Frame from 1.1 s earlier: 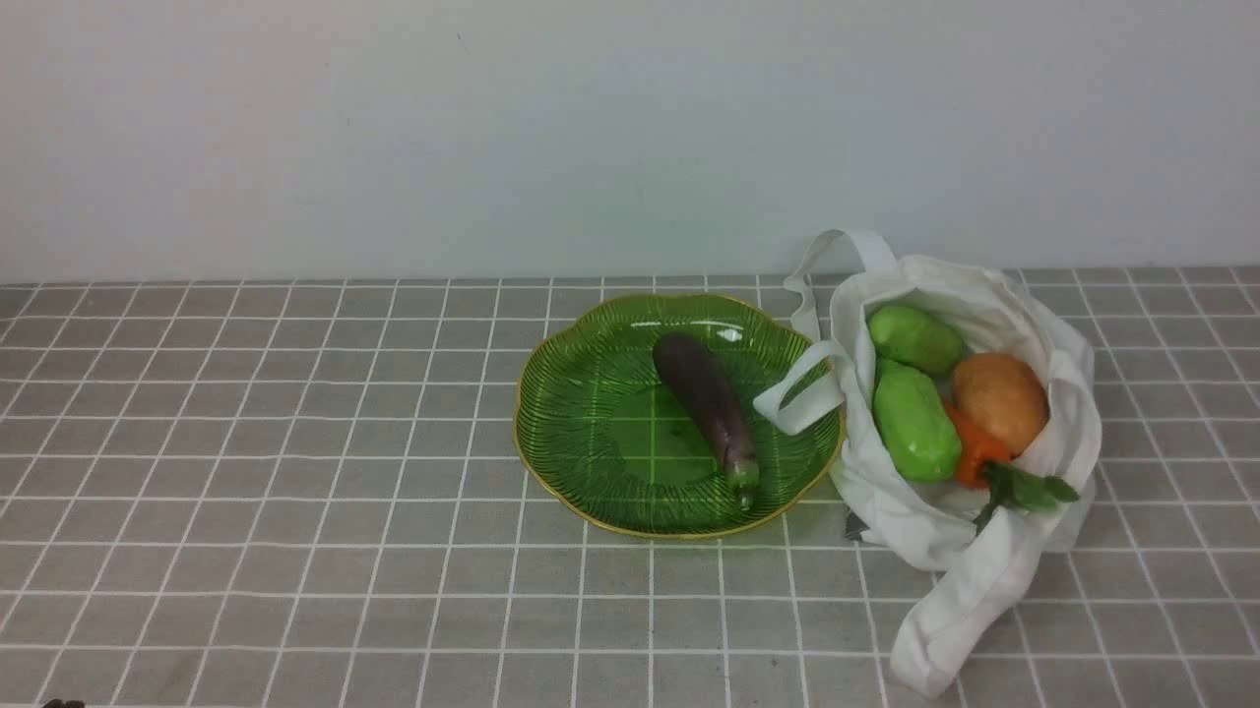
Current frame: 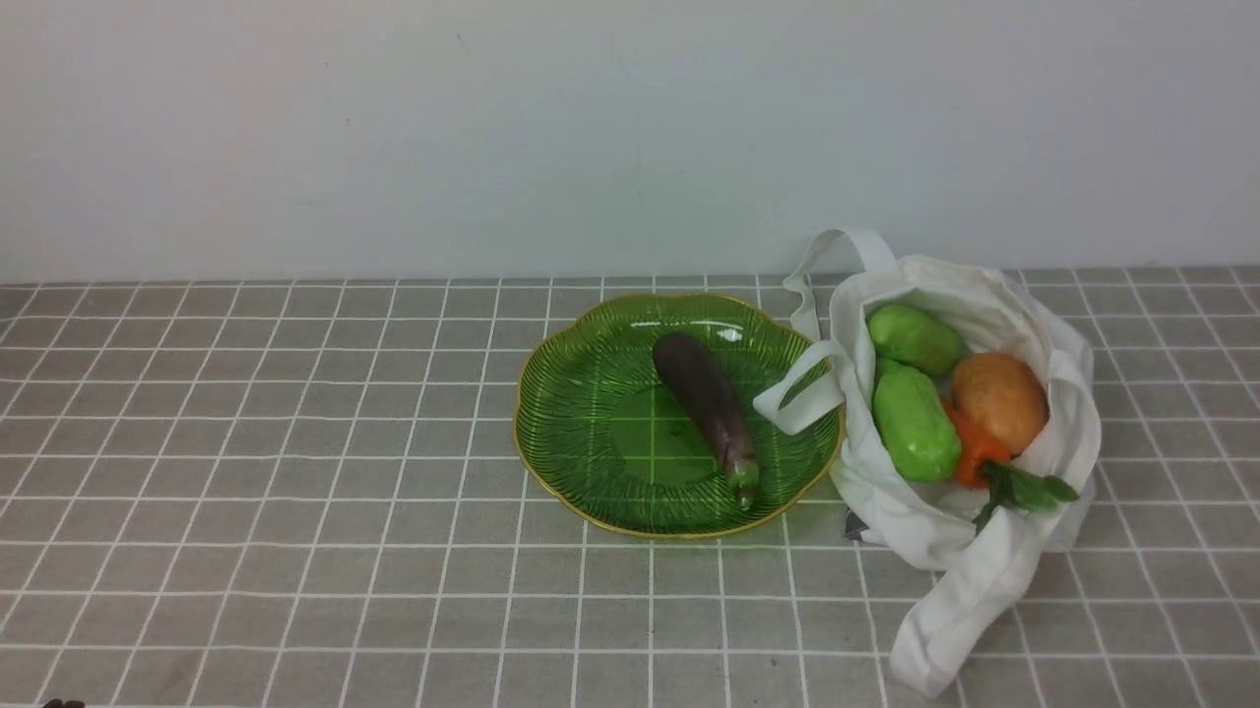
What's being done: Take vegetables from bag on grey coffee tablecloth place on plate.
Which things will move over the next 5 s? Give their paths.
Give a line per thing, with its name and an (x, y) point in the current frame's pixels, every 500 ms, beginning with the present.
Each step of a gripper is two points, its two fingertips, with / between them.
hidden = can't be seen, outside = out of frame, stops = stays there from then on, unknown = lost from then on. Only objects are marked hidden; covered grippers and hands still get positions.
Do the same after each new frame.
light green cucumber: (913, 419) (913, 419) (913, 419) (913, 419) (913, 422) (913, 426) (929, 428) (996, 424) (778, 410) (676, 445) (649, 460)
robot's right gripper: outside outside outside (1200, 568)/(1201, 568) (964, 449)/(975, 449) (902, 404)/(966, 408) (891, 431)/(947, 434) (1016, 417)/(1087, 414) (731, 417)/(791, 406) (659, 448)/(710, 431) (663, 419)/(741, 389)

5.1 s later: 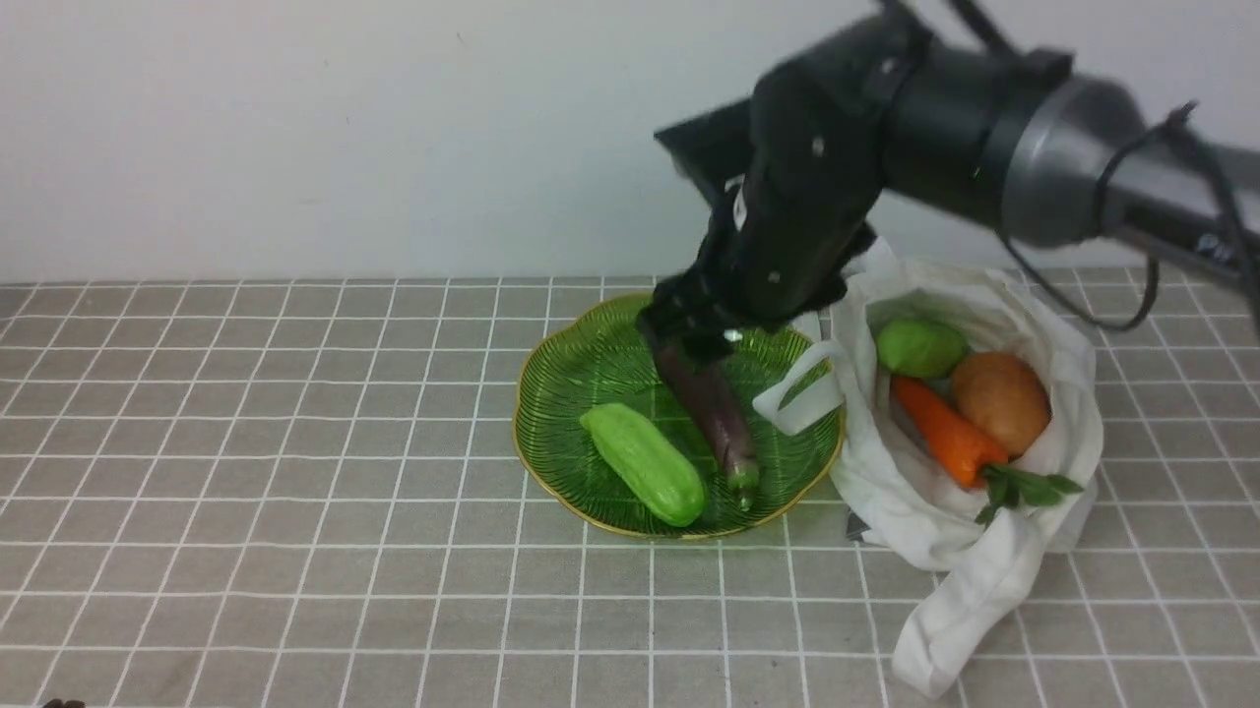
robot's right gripper: (688, 358)/(756, 325) (969, 32)/(970, 31) outside outside outside outside outside outside stops

